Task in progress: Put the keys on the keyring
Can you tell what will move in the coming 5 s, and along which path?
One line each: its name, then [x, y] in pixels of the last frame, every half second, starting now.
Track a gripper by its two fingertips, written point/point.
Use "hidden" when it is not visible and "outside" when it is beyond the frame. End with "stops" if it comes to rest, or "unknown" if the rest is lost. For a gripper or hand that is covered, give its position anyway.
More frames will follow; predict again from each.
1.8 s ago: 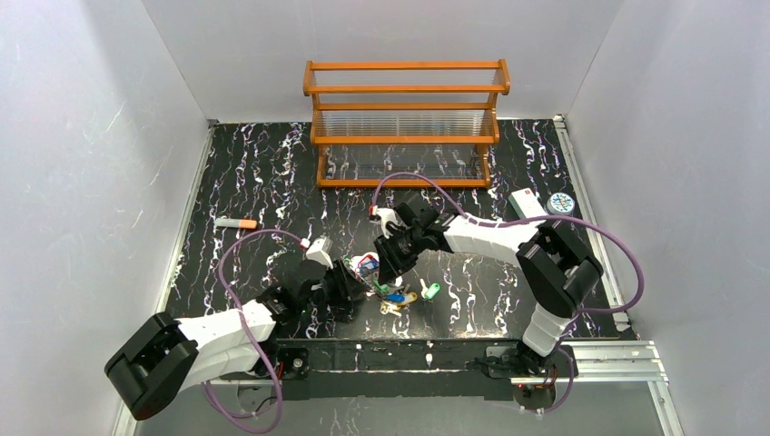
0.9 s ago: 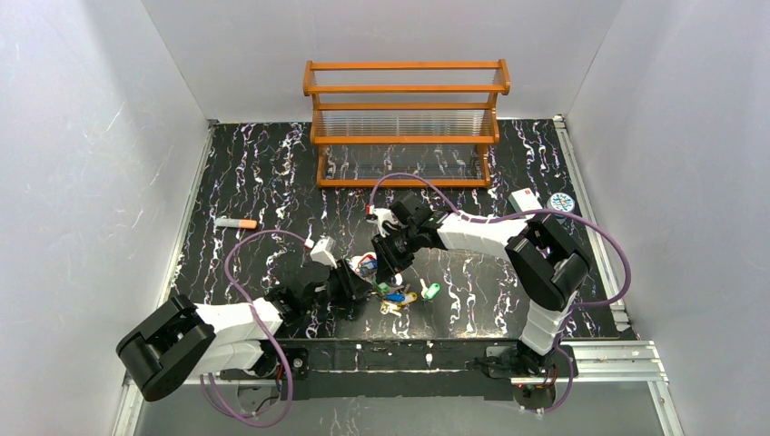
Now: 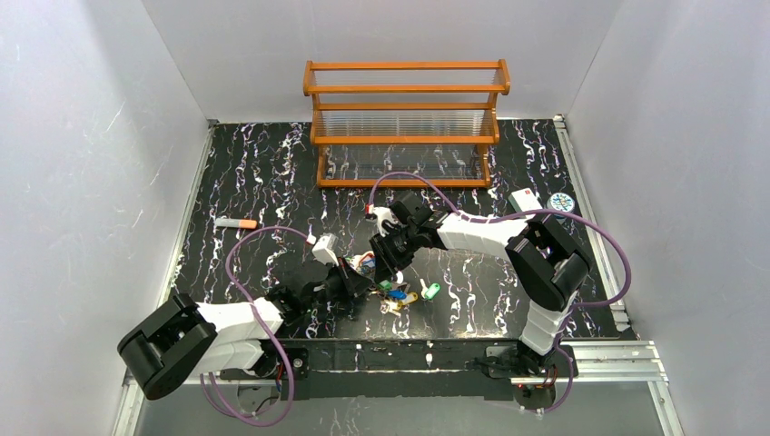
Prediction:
keyring with coloured tagged keys: [384, 285] [385, 285] [385, 284] [383, 281] [376, 280] [369, 284] [376, 286] [378, 288] [382, 291] [390, 307] [389, 314]
key with bright green tag: [386, 285] [384, 284] [384, 282] [385, 281] hidden [374, 293] [379, 294] hidden hidden [371, 282] [375, 284]
robot's left gripper: [370, 280]/[371, 280] [366, 284]/[372, 283] [373, 283]/[375, 283] [375, 277]/[376, 277] [375, 264]/[376, 265] [369, 272]/[370, 273] [383, 270]/[384, 271] [383, 271]/[384, 272] [378, 268]/[384, 276] [376, 292]/[381, 300] [380, 298]/[384, 306]
robot's right gripper: [375, 281]/[382, 276] [376, 274]/[383, 269] [377, 274]/[383, 269] [376, 264]/[386, 256] [384, 259]/[389, 242] [379, 261]/[379, 246] [383, 275]/[383, 264] [383, 273]/[383, 272] [383, 275]/[383, 275] [394, 294]/[394, 294] [396, 300]/[396, 300]

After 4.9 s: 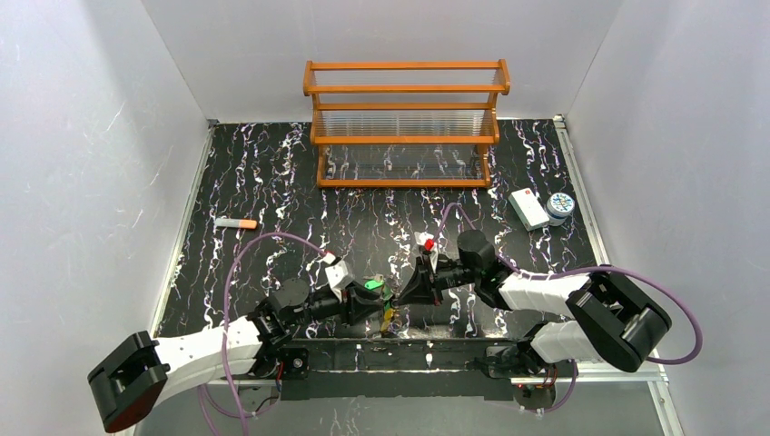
keyring with coloured tagged keys: [389, 314] [388, 314] [387, 313] [387, 311] [387, 310] [388, 308] [393, 306] [399, 306] [405, 313] [407, 316] [407, 321]
key with bright green tag: [375, 284] [376, 285] [377, 285] [377, 285] [378, 285] [379, 284] hidden hidden hidden [387, 275] [387, 275]
robot's left gripper: [380, 296]/[384, 305] [385, 297]/[388, 305] [387, 295]/[390, 302] [392, 298]/[393, 302] [392, 298]/[393, 299] [394, 291]/[395, 292] [398, 286]/[399, 288] [397, 288]/[398, 290] [397, 288]/[398, 290] [400, 297]/[404, 306] [424, 306]/[428, 316]
robot's right gripper: [396, 300]/[396, 300] [394, 297]/[394, 297] [394, 296]/[394, 296] [394, 296]/[394, 296] [394, 296]/[394, 296] [395, 294]/[396, 276] [397, 284]/[398, 272] [400, 287]/[400, 280] [403, 288]/[404, 277] [416, 282]/[423, 269] [421, 273]/[429, 262]

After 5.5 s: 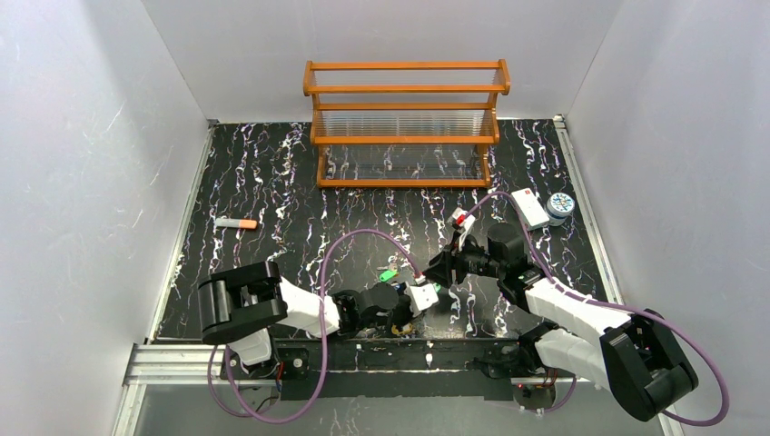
keyring with coloured tagged keys: [405, 324] [396, 323] [393, 311] [394, 307] [392, 307] [391, 307] [391, 307] [391, 306] [391, 306] [393, 308] [395, 311]
robot's left gripper: [425, 304]/[427, 308] [417, 296]/[418, 297] [398, 289]/[400, 290] [398, 289]/[400, 291] [398, 290]/[399, 291] [398, 290]/[399, 292] [398, 289]/[400, 291] [398, 289]/[399, 290] [387, 271]/[402, 290] [387, 281]/[395, 295] [397, 296]/[401, 304]
robot's right gripper: [421, 273]/[429, 262] [420, 277]/[426, 264] [416, 291]/[416, 282] [405, 300]/[404, 293] [399, 298]/[398, 290] [398, 296]/[398, 286] [397, 294]/[397, 287] [397, 294]/[397, 294] [401, 299]/[401, 299] stops

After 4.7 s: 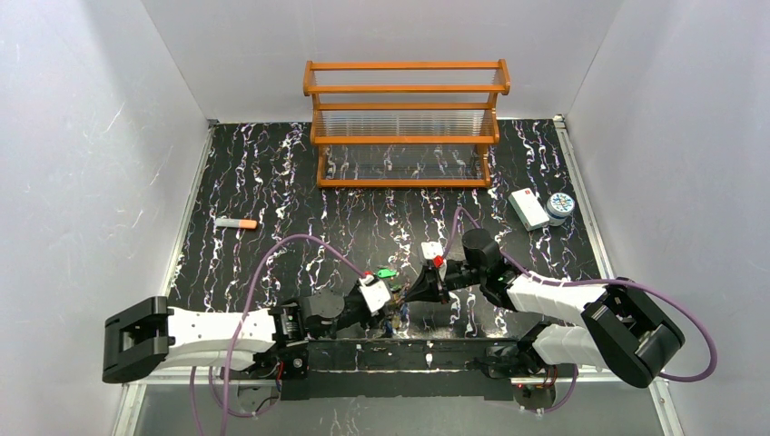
robot's right gripper: [403, 298]/[403, 298] [402, 298]/[402, 298] [402, 299]/[402, 299] [402, 298]/[402, 298] [402, 299]/[402, 298] [403, 298]/[403, 263] [407, 262]/[429, 249] [419, 284]/[436, 281] [416, 302]/[428, 301] [418, 277]/[426, 277] [422, 266]/[429, 265]

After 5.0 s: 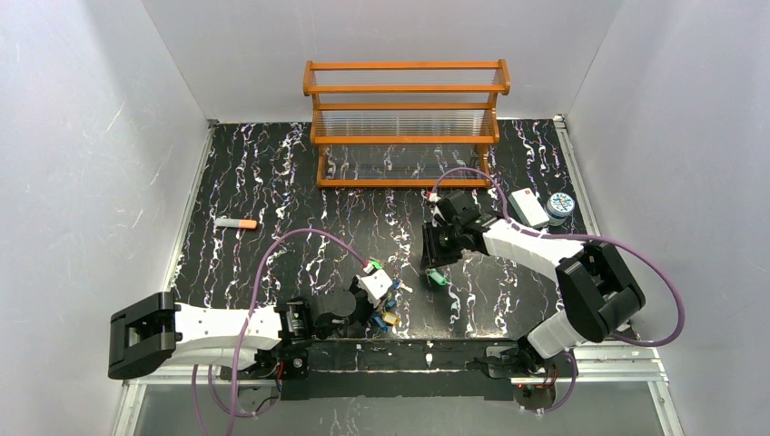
robot's left gripper: [386, 292]/[387, 293] [386, 292]/[387, 293] [385, 291]/[386, 293] [374, 296]/[379, 303] [380, 302]/[383, 311] [384, 305]/[386, 313] [387, 300]/[389, 308] [386, 300]/[388, 307] [394, 304]/[394, 312] [391, 307]/[391, 315] [390, 304]/[390, 309]
robot's right gripper: [422, 266]/[429, 265] [423, 269]/[434, 267] [430, 269]/[431, 269] [413, 278]/[427, 274] [408, 279]/[422, 274] [408, 281]/[421, 276] [400, 297]/[408, 292] [398, 300]/[405, 294] [407, 287]/[415, 283] stops

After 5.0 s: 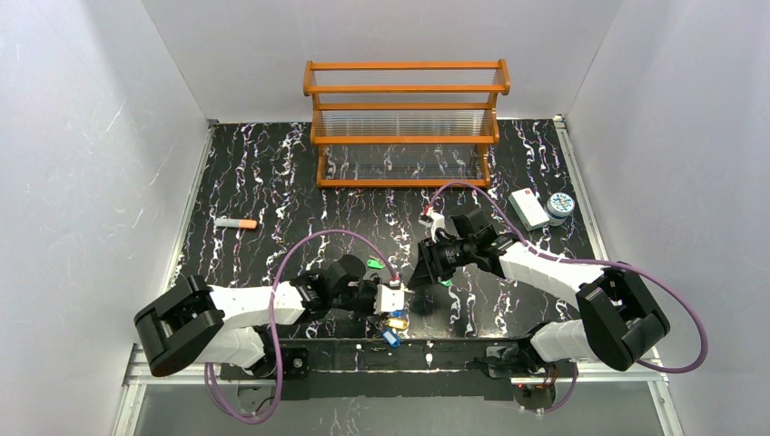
robot's left gripper: [390, 304]/[390, 309] [389, 299]/[388, 308] [388, 302]/[387, 310] [388, 295]/[388, 306] [384, 300]/[384, 309] [387, 303]/[386, 311] [389, 306]/[388, 308] [390, 299]/[390, 301] [397, 292]/[398, 294] [398, 290]/[398, 292] [395, 283]/[398, 290]
robot's right gripper: [407, 286]/[415, 282] [407, 285]/[415, 282] [408, 285]/[415, 282] [408, 285]/[415, 282] [407, 286]/[415, 283] [407, 287]/[415, 283] [407, 287]/[415, 283] [402, 295]/[410, 288] [398, 300]/[404, 295] [399, 296]/[399, 296] [399, 291]/[399, 291]

